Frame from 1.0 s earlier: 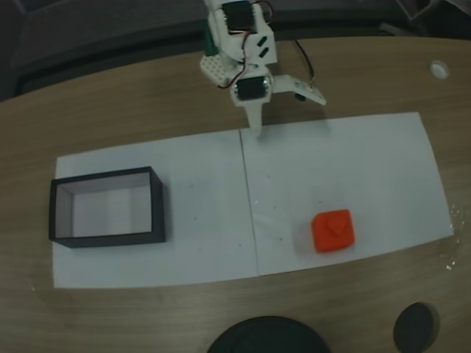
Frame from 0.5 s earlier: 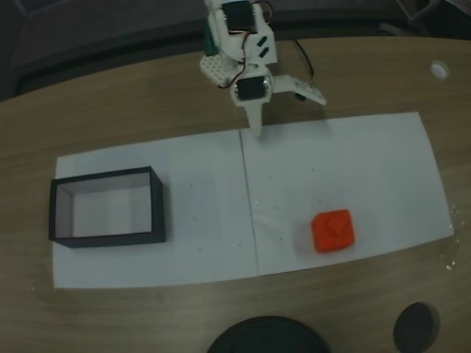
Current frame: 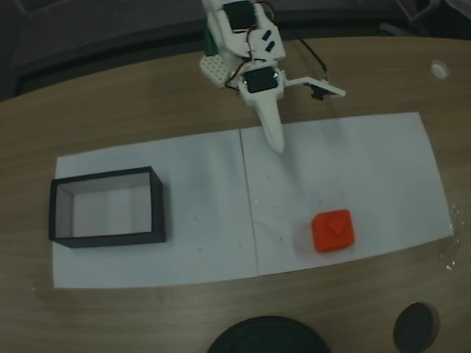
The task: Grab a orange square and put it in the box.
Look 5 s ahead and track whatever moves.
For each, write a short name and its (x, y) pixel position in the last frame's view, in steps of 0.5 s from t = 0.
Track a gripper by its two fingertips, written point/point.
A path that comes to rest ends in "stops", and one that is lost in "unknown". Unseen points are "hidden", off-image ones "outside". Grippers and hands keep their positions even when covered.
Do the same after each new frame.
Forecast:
orange block: (333, 231) (333, 231) (333, 231) (333, 231) (333, 231) (331, 227) (289, 238) (158, 237) (64, 198) (90, 191) (103, 192)
gripper: (277, 151)/(279, 154) (324, 128)/(340, 125) (325, 163)/(347, 207) (323, 194)/(337, 250) (334, 196)/(352, 250) (331, 207)/(344, 251) (330, 219)/(335, 236) (146, 246)/(135, 263) (54, 193)/(39, 204) (114, 189)/(101, 204) (118, 188)/(105, 203)

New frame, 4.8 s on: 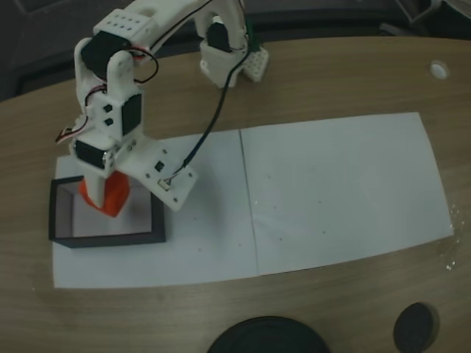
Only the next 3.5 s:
orange block: (105, 192) (102, 193) (104, 198) (124, 210) (119, 205) stops
gripper: (117, 190)/(104, 205) (114, 185)/(100, 200) (115, 184)/(83, 219) (137, 174)/(134, 179) (215, 157)/(215, 157) (268, 116)/(268, 116) (263, 101)/(263, 101) (263, 117)/(263, 117)

